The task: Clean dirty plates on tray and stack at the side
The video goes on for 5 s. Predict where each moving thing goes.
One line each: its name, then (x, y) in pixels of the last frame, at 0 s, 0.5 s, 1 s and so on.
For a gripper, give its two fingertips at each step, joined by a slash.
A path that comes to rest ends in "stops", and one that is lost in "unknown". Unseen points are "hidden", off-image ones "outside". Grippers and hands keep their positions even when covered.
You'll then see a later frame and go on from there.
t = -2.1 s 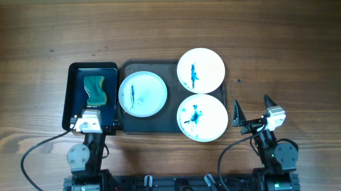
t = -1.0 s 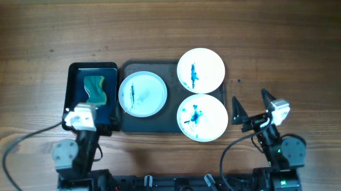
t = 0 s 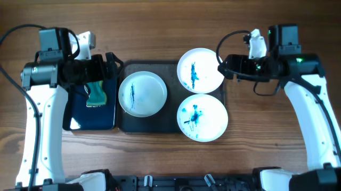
green and yellow sponge: (95, 91) (95, 91) (95, 91) (95, 91) (95, 91) (96, 91) (97, 92) (109, 84) (131, 90) (133, 100) (136, 100)
robot's left gripper: (97, 71)/(122, 64) (76, 78)/(100, 62) (72, 83)/(96, 66) (75, 87)/(98, 71) (76, 90)/(95, 78) (90, 94)/(106, 88) (99, 93)/(99, 93) (106, 74)/(106, 74) (129, 90)/(129, 90) (134, 97)/(134, 97) (133, 102)/(133, 102)
robot's right gripper: (219, 69)/(240, 71) (172, 91)/(185, 89) (163, 94)/(171, 94) (165, 90)/(170, 90) (165, 91)/(166, 91) (165, 91)/(165, 91) (165, 91)/(165, 91) (165, 91)/(165, 91) (165, 91)/(165, 91) (165, 92)/(165, 92) (168, 94)/(168, 94)

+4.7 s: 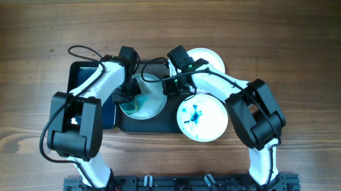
green and yellow sponge: (129, 102) (141, 99) (141, 98) (162, 91) (157, 90) (151, 89) (146, 88) (115, 73) (102, 67) (101, 67) (107, 67)
pale blue plate: (143, 96) (152, 93) (153, 91) (152, 91) (151, 91) (151, 91) (151, 91) (158, 88) (162, 83) (160, 79) (172, 70)
robot's left gripper: (128, 101)/(128, 101) (143, 96)/(143, 96) (137, 96)/(138, 96) (163, 88)/(163, 88) (139, 97)/(139, 97) (164, 90)/(164, 90) (145, 84)/(145, 84) (114, 64)/(114, 64) (99, 64)/(99, 64) stops
robot's right gripper: (165, 92)/(165, 92) (174, 92)/(175, 92) (175, 91)/(175, 91) (175, 91)/(175, 92) (173, 91)/(174, 91) (174, 91)/(174, 92) (173, 91)/(174, 91) (181, 89)/(181, 89) (184, 78)/(184, 78) (173, 71)/(173, 71) (170, 86)/(170, 85)

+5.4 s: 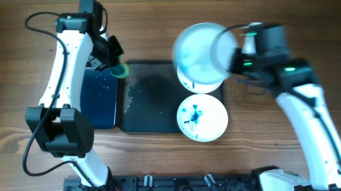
green and yellow sponge: (120, 66) (126, 65) (126, 64) (126, 63) (126, 63) (126, 63) (126, 63) (125, 64) (125, 65) (124, 66) (135, 86)
pale blue plate: (205, 53) (268, 77) (262, 80) (256, 82) (251, 83) stops
white plate with blue blot: (202, 118) (202, 118) (202, 118) (202, 118) (202, 118) (203, 119) (204, 118) (205, 118) (182, 108) (159, 98) (148, 101)
robot's left gripper: (118, 63)/(118, 63) (125, 62)/(125, 62) (125, 61)/(125, 61) (125, 60)/(125, 60) (125, 59)/(125, 59) (125, 60)/(125, 60) (125, 61)/(125, 61) (124, 61)/(124, 61) (124, 61)/(124, 61) (124, 62)/(124, 62) (139, 88)/(139, 88)
robot's right gripper: (234, 60)/(234, 61) (286, 94)/(286, 94) (269, 98)/(272, 100) (246, 95)/(254, 100) (224, 123)/(225, 123) (227, 122)/(227, 122) (227, 116)/(233, 117) (228, 118)/(231, 119) (222, 115)/(222, 115) (183, 92)/(183, 92) (167, 102)/(173, 101)

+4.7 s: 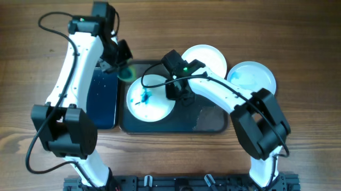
green and yellow sponge: (126, 70) (139, 94) (140, 103) (140, 106) (139, 104) (140, 101) (141, 98) (142, 100) (147, 101) (143, 102) (144, 104)
robot's left gripper: (127, 68)/(127, 68) (139, 88)/(139, 88) (139, 100)/(139, 100) (139, 105)/(139, 105) (138, 100)/(138, 100) (128, 100)/(128, 100) (145, 91)/(145, 91) (154, 103)/(154, 103) (137, 107)/(137, 107) (136, 98)/(136, 98) (148, 97)/(148, 96)
robot's right gripper: (174, 97)/(174, 97) (166, 103)/(174, 102) (171, 100)/(171, 100) stops

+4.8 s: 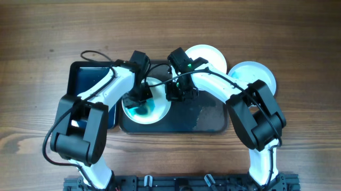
green and yellow sponge: (142, 106) (147, 102) (137, 77) (126, 68) (124, 70) stops
white plate with blue blot: (147, 101) (147, 101) (150, 101) (165, 88) (174, 83) (182, 88) (231, 81) (256, 80) (251, 83) stops
robot's left gripper: (143, 105)/(143, 105) (131, 100)/(132, 100) (140, 70)/(140, 70) (123, 66)/(123, 66) (122, 68)/(122, 68) (121, 70)/(121, 70) (121, 69)/(122, 69) stops
robot's right gripper: (169, 100)/(170, 100) (169, 99)/(170, 99) (171, 101)/(171, 101) (202, 76)/(202, 76) (195, 75)/(195, 75) (208, 82)/(208, 82) (284, 78)/(285, 78) (271, 91)/(278, 99) (220, 51)/(236, 52) (222, 61)/(228, 60) (223, 65)/(225, 65)

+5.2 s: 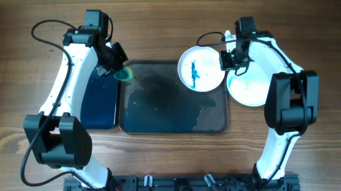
green and yellow sponge: (123, 70) (123, 70) (133, 75) (146, 88) (156, 100) (157, 96) (156, 98) (154, 99) (148, 99) (143, 92) (135, 74)
white plate with blue streak: (201, 69) (174, 89) (167, 96) (165, 97) (163, 96) (163, 96) (162, 100) (161, 102) (159, 99) stops
robot's left gripper: (121, 67)/(121, 66) (121, 67)/(121, 67) (125, 71)/(125, 71) (152, 86)/(152, 86) (154, 99)/(154, 99) (152, 90)/(152, 90) (170, 87)/(170, 87) (161, 103)/(161, 103) (156, 100)/(156, 100) (144, 87)/(144, 87) (126, 70)/(126, 70)
robot's right gripper: (223, 67)/(223, 67) (196, 86)/(197, 86) (185, 96)/(194, 97) (187, 100)/(188, 100) (185, 98)/(185, 98) (185, 98)/(185, 98) (185, 98)/(185, 98) (184, 100)/(184, 100) (183, 98)/(184, 98) stops

